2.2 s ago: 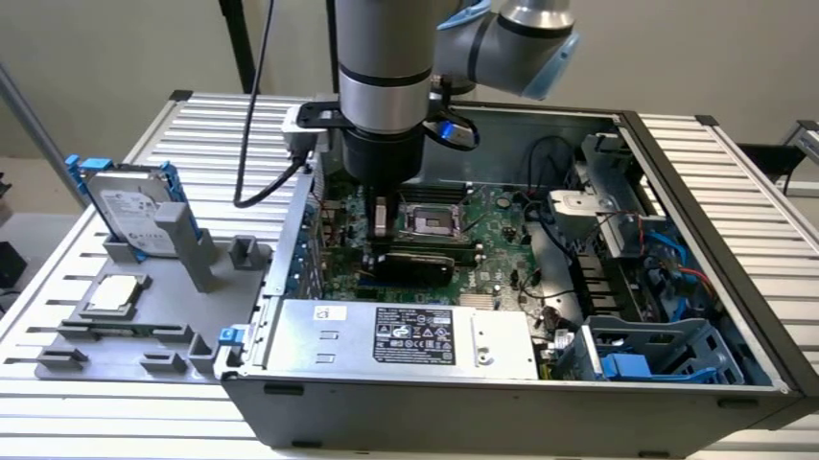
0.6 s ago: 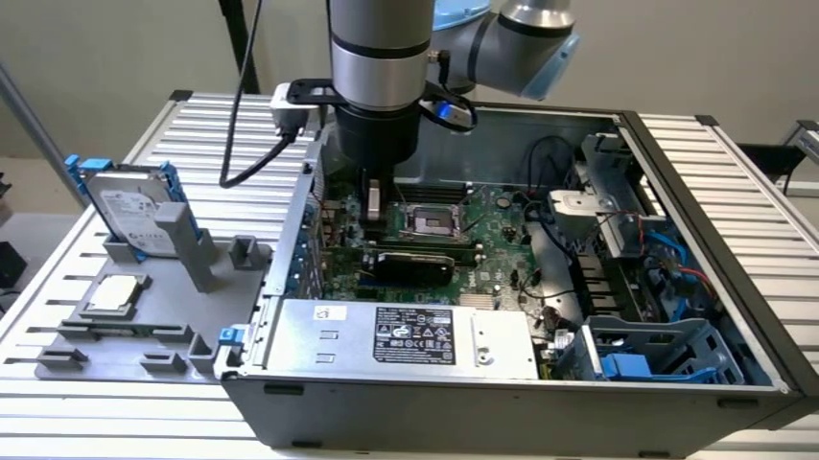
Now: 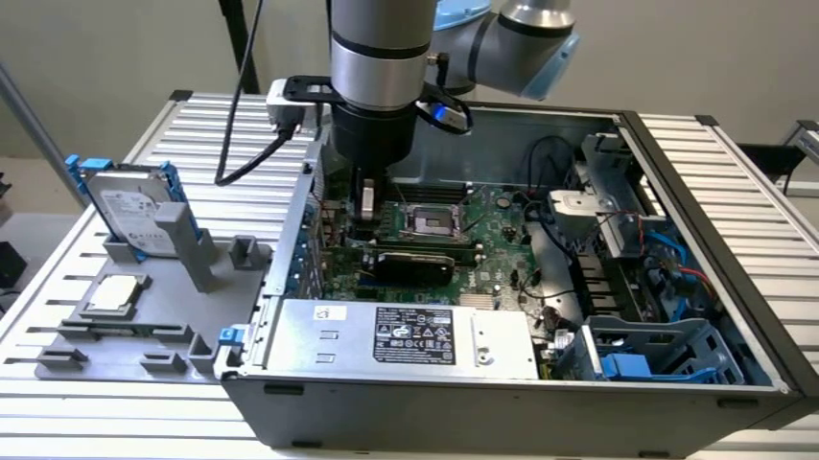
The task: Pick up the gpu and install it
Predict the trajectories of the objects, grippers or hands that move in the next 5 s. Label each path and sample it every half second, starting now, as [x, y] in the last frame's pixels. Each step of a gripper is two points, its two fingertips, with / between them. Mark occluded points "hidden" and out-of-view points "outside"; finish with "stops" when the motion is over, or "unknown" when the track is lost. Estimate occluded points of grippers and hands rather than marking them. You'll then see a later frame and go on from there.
gripper: [365, 236]/[365, 237] [356, 236]/[356, 237] [347, 236]/[347, 236] [338, 235]/[338, 235] [332, 233]/[332, 233] [329, 230]/[329, 231] stops

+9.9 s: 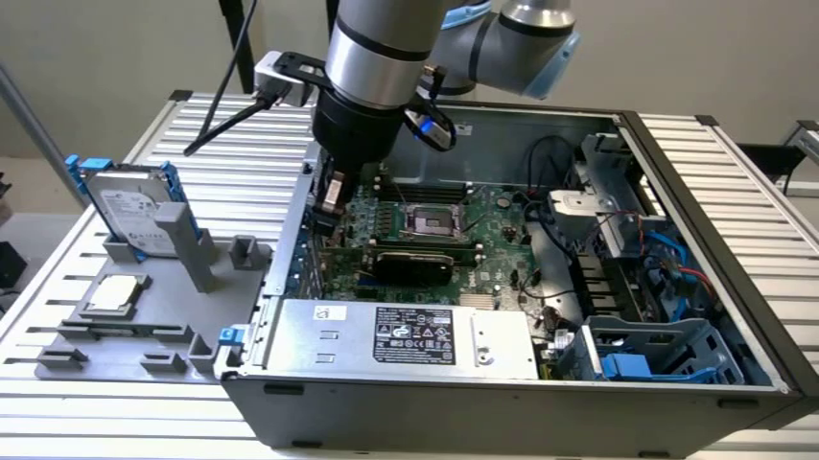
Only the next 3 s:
gripper: [325, 232]/[325, 232] [325, 232]/[325, 233] [327, 229]/[327, 230] [336, 230]/[336, 230] [351, 232]/[351, 232] [369, 233]/[369, 234] [377, 233]/[377, 234]

